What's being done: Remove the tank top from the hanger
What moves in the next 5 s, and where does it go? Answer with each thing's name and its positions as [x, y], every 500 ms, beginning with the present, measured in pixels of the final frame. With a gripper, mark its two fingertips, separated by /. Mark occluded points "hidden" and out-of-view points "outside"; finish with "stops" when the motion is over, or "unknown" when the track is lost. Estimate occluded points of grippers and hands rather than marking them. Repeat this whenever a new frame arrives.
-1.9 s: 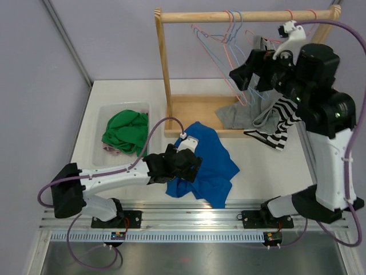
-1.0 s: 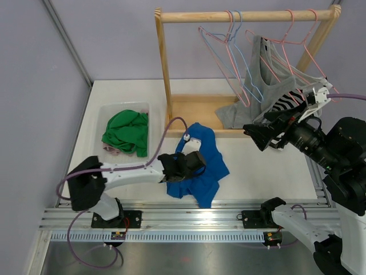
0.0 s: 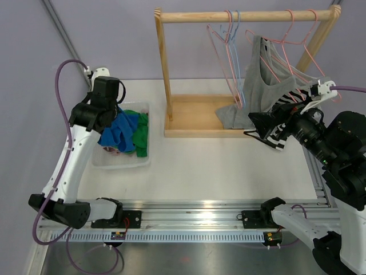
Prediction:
gray tank top: [263, 92] [263, 92] [263, 92] [263, 92] [256, 92] [252, 90] [252, 96] [246, 126] [238, 138] [235, 139] [224, 141]
pink wire hanger: [283, 60] [283, 61] [282, 61] [281, 61] [271, 63] [269, 63] [272, 79] [253, 131] [228, 157] [217, 160] [212, 160]
robot's left gripper: [107, 108]/[108, 108] [117, 133]/[123, 132] [102, 122]/[123, 116] [106, 135]/[128, 131] [112, 136]/[134, 133] [112, 135]/[134, 132] [114, 135]/[135, 132] [138, 133]/[158, 137] [171, 145]/[190, 154] [178, 146]/[189, 150] [156, 138]/[156, 138]
robot's right gripper: [251, 112]/[273, 105] [254, 79]/[281, 80] [288, 57]/[320, 61] [279, 64]/[295, 64] [273, 65]/[274, 65] [265, 56]/[265, 56] [278, 76]/[278, 76] [252, 143]/[252, 143] [226, 164]/[226, 164] [215, 165]/[215, 165] [217, 166]/[217, 166]

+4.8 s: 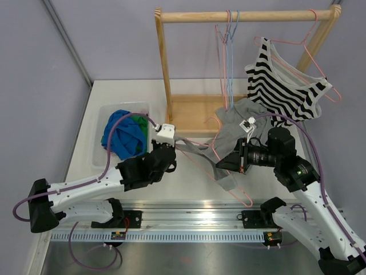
gray tank top: [233, 139] [206, 143] [208, 146] [209, 154] [207, 158] stops
pink wire hanger: [215, 159] [206, 160] [209, 137] [225, 101] [229, 84] [224, 74] [220, 60] stops
robot's left gripper: [172, 144]/[172, 144] [128, 123]/[128, 123] [150, 142]/[150, 142] [185, 171]/[185, 171] [165, 159]/[180, 166] [155, 158]/[173, 166] [154, 159]/[174, 167] [157, 160]/[177, 169] [171, 158]/[191, 167] [199, 153]/[218, 162] [210, 163]/[213, 165]
robot's right gripper: [217, 165]/[217, 165] [221, 169]/[221, 169] [219, 157]/[219, 157] [224, 123]/[224, 123] [230, 94]/[230, 94] [224, 74]/[224, 74] [216, 57]/[216, 57] [218, 63]/[220, 63] [219, 62]/[242, 61] [259, 122]/[278, 110] [258, 135]/[276, 122]

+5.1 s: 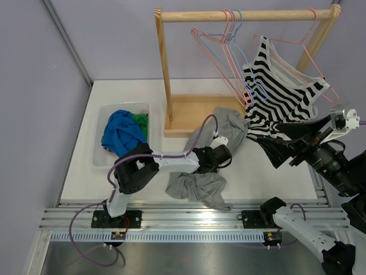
gray tank top: [207, 158] [185, 142] [135, 127] [118, 125] [121, 131] stops
black-and-white striped tank top: [279, 96] [279, 96] [279, 96] [279, 96] [279, 96] [279, 96] [279, 96] [275, 96] [269, 95] [267, 93] [260, 115]
pink wire hanger: [299, 57] [299, 57] [299, 57] [299, 57] [299, 57] [299, 57] [299, 57] [296, 59] [289, 60] [287, 62] [277, 95]
robot's left gripper: [210, 164]/[210, 164] [178, 126]/[178, 126] [109, 80]/[109, 80] [99, 86]/[99, 86] [124, 120]/[124, 120] [107, 107]/[126, 100] [112, 120]/[133, 115] [120, 134]/[141, 133] [122, 133]/[142, 133] stops
robot's right gripper: [258, 136]/[277, 123] [260, 137]/[279, 123] [260, 135]/[279, 122] [256, 131]/[275, 118] [253, 112]/[278, 110] [267, 91]/[296, 92] [291, 62]/[321, 65] [290, 61]/[314, 60] [281, 65]/[285, 65] [281, 58]/[281, 58] [278, 96]/[278, 96]

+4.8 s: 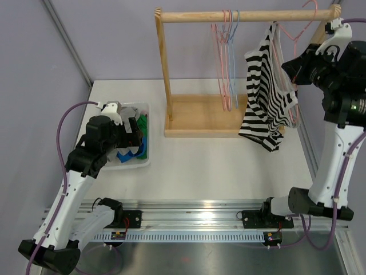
black-and-white striped tank top: [268, 92] [251, 142] [239, 162] [236, 168] [225, 171] [199, 169] [205, 175] [212, 182] stops
pink wire hanger: [290, 63] [261, 131] [239, 163] [236, 169] [233, 168] [222, 162] [233, 126] [241, 96] [227, 88] [219, 63] [218, 59]
robot's left gripper: [122, 134]/[143, 134] [135, 134]/[155, 136] [165, 145]/[184, 152] [186, 142]/[204, 151] [187, 142]/[187, 142] [155, 129]/[155, 129] [190, 155]/[190, 155] [187, 164]/[188, 165] [164, 152]/[184, 161] [153, 152]/[174, 161] [150, 153]/[171, 162]
robot's right gripper: [285, 65]/[285, 65] [254, 135]/[254, 135] [238, 166]/[238, 166] [234, 176]/[234, 176] [232, 177]/[232, 177] [228, 170]/[228, 170] [226, 142]/[226, 142] [242, 106]/[242, 106] [223, 97]/[223, 97] [213, 56]/[213, 56] [215, 62]/[215, 62]

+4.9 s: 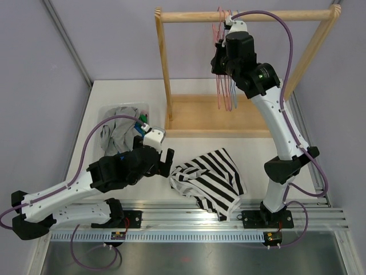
black-and-white striped tank top: [209, 183] [209, 183] [209, 183] [216, 185] [215, 185] [167, 140] [126, 130] stops
robot's left gripper: [150, 153]/[171, 161] [153, 153]/[174, 162] [166, 155]/[186, 164] [189, 171]/[206, 182] [205, 186]/[206, 186] [158, 134]/[159, 134] [103, 118]/[103, 118] [121, 129]/[122, 129] [107, 124]/[125, 122] [95, 107]/[117, 102] [75, 139]/[102, 131]
robot's right gripper: [214, 62]/[214, 62] [213, 67]/[222, 67] [226, 81]/[248, 79] [244, 125]/[265, 117] [240, 131]/[260, 122] [241, 133]/[261, 122] [238, 130]/[258, 120] [229, 132]/[246, 120] [230, 136]/[246, 124] [236, 128]/[256, 121] [260, 132]/[285, 132]

